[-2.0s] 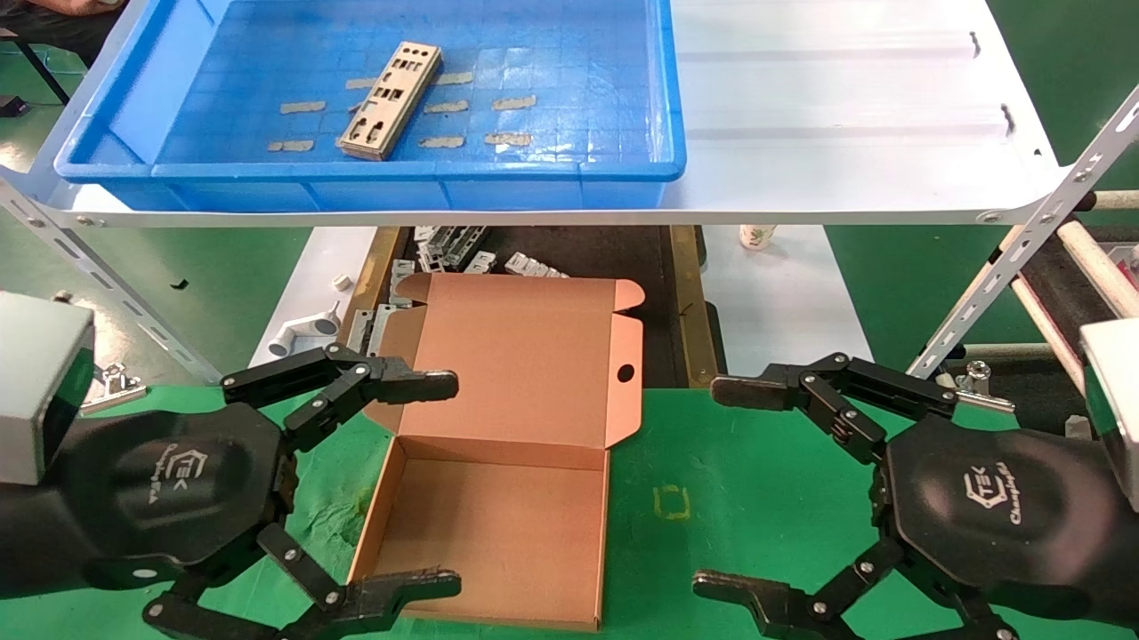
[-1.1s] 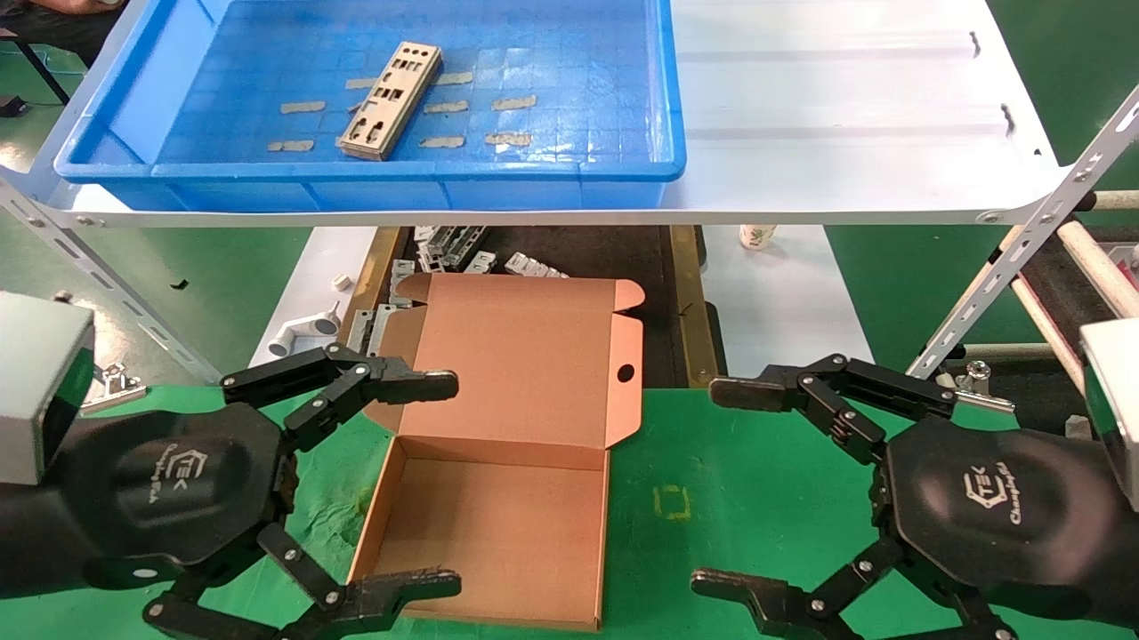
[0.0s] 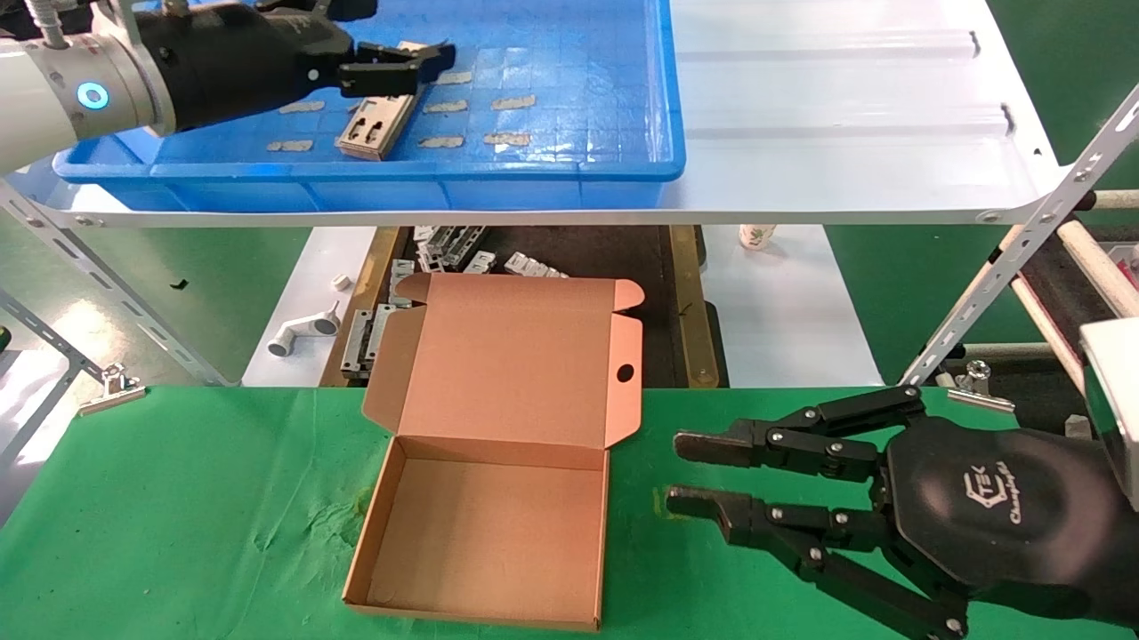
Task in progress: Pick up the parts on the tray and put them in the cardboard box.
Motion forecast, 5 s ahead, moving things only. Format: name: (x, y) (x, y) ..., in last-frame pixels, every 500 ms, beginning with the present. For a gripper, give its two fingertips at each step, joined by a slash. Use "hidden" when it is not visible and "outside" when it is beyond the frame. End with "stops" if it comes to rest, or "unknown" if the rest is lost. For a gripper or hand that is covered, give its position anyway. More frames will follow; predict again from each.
metal I/O shield plate: (390, 96) (390, 96) (390, 96) (390, 96) (392, 96) (387, 76) (383, 57) (387, 52) (390, 63) (392, 78) (393, 87)
metal I/O shield plate: (390, 101) (390, 101) (390, 101) (390, 101) (392, 101) (387, 82) (383, 62) (387, 58) (390, 69) (392, 84) (393, 92)
left gripper: (377, 4)/(454, 55) (357, 46)/(434, 82) (370, 60)/(443, 101) (376, 60)/(443, 98) (386, 64)/(434, 89) (384, 45)/(427, 67) (381, 27)/(420, 44) (387, 21)/(426, 40) (389, 29)/(430, 49) (391, 41)/(434, 62) (388, 47)/(438, 73)

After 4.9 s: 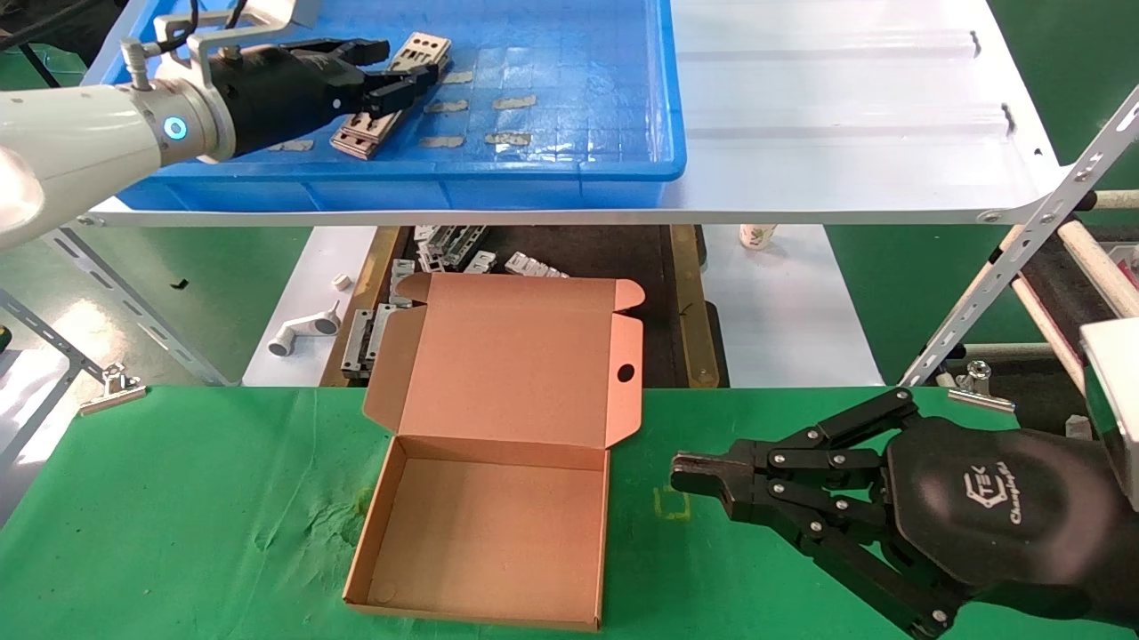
metal I/O shield plate: (393, 87) (393, 87) (392, 87) (389, 72) (392, 40) (456, 98) (470, 542) (500, 526) (503, 511) stops
left gripper: (390, 48)/(438, 73) (383, 44)/(440, 73) (391, 49)/(431, 69) (390, 34)/(428, 52) (399, 10)/(439, 17) (479, 37)/(498, 94) (481, 498)/(473, 572) (537, 503)/(532, 551) (537, 475)/(534, 528) (529, 421)/(529, 501) (524, 335)/(540, 447)

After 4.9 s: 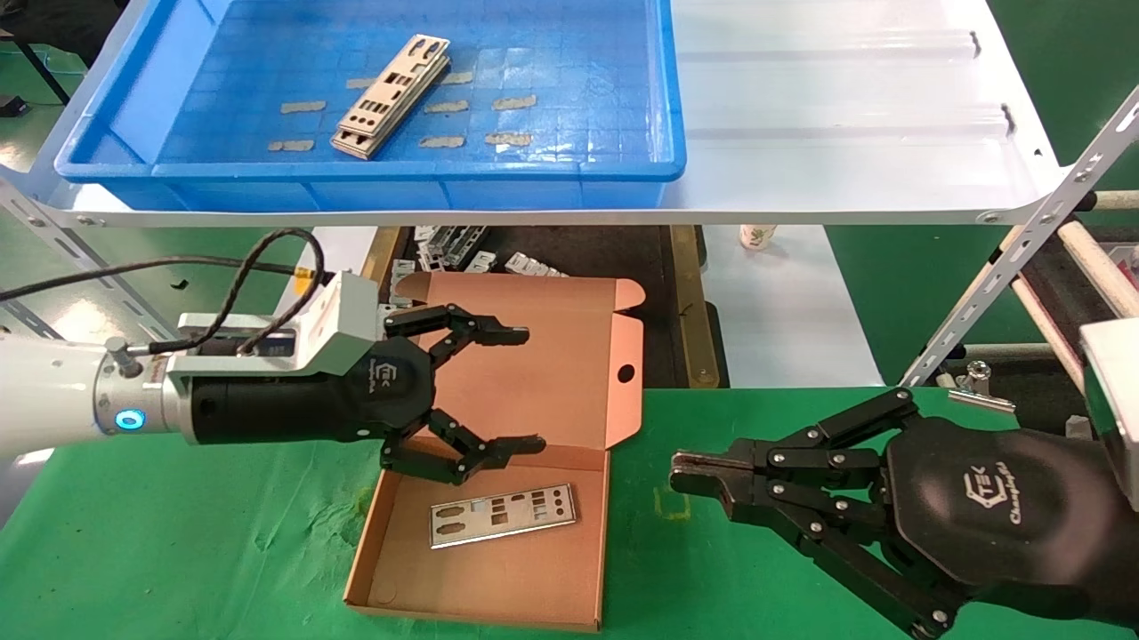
left gripper: (529, 334)/(545, 443) (507, 338)/(522, 465) (486, 343)/(500, 488) (464, 347)/(477, 510) (460, 371)/(466, 560) (457, 384)/(459, 587) stops
right gripper: (673, 462)/(671, 480) (685, 439)/(677, 513) (698, 415)/(684, 545) (710, 391)/(690, 578) stops

